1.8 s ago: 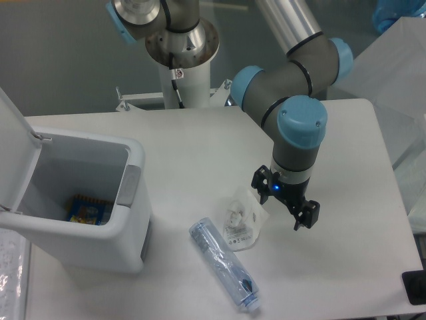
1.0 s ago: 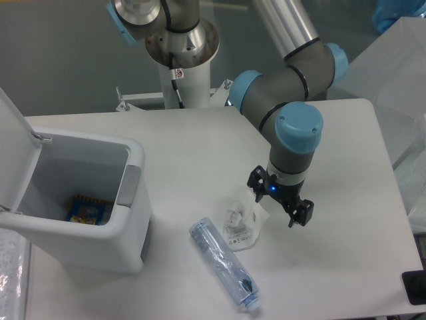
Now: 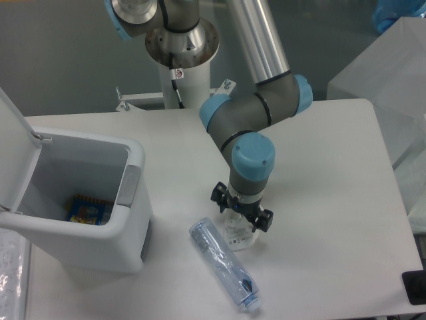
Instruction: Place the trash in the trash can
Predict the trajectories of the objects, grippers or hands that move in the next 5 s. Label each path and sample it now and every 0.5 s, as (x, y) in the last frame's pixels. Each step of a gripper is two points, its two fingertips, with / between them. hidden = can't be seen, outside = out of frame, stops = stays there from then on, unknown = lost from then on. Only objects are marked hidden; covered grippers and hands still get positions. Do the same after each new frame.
crumpled white plastic wrapper: (244, 220) (246, 223) (247, 225) (248, 227) (234, 226) (168, 214) (102, 201) (82, 202) (85, 210) (88, 218) (88, 219)
gripper: (254, 228)/(223, 210) (248, 228)/(248, 228) (265, 229)/(265, 229) (266, 250)/(266, 250) (227, 225)/(227, 225) (104, 177)/(104, 177) (92, 181)/(53, 151) (115, 187)/(73, 158) (239, 251)/(187, 234) (265, 287)/(219, 281) (270, 290)/(229, 293)

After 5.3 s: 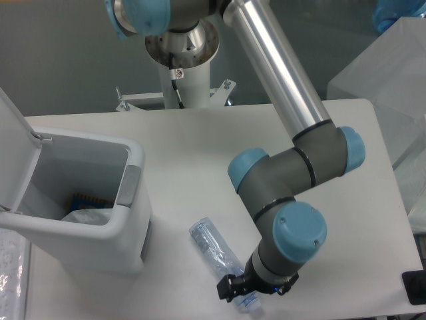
clear plastic water bottle: (224, 263) (224, 263) (223, 264) (222, 265) (220, 265) (222, 266) (224, 265) (224, 268) (224, 275) (193, 261) (117, 214)
gripper: (269, 289)/(229, 296) (274, 289)/(237, 301) (269, 279)/(233, 290) (258, 276)/(222, 287) (248, 277)/(213, 287) (236, 281)/(223, 284) (235, 281)/(224, 283) (238, 285)/(226, 287) (238, 305)/(224, 306) (191, 296)/(173, 292) (109, 253)/(88, 243)

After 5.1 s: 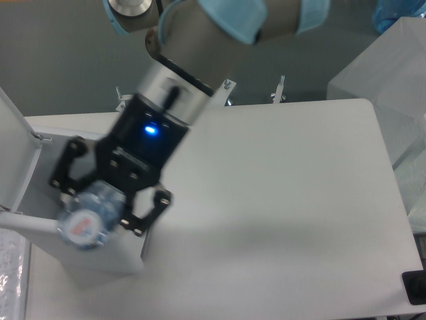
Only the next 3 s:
clear plastic water bottle: (97, 203) (57, 183) (58, 182) (66, 184) stops
gripper: (92, 240)/(72, 229) (34, 210)/(16, 196) (62, 212)/(18, 172) (93, 217)/(47, 180) (202, 223)/(150, 196) (314, 233)/(263, 219) (324, 235)/(283, 215)

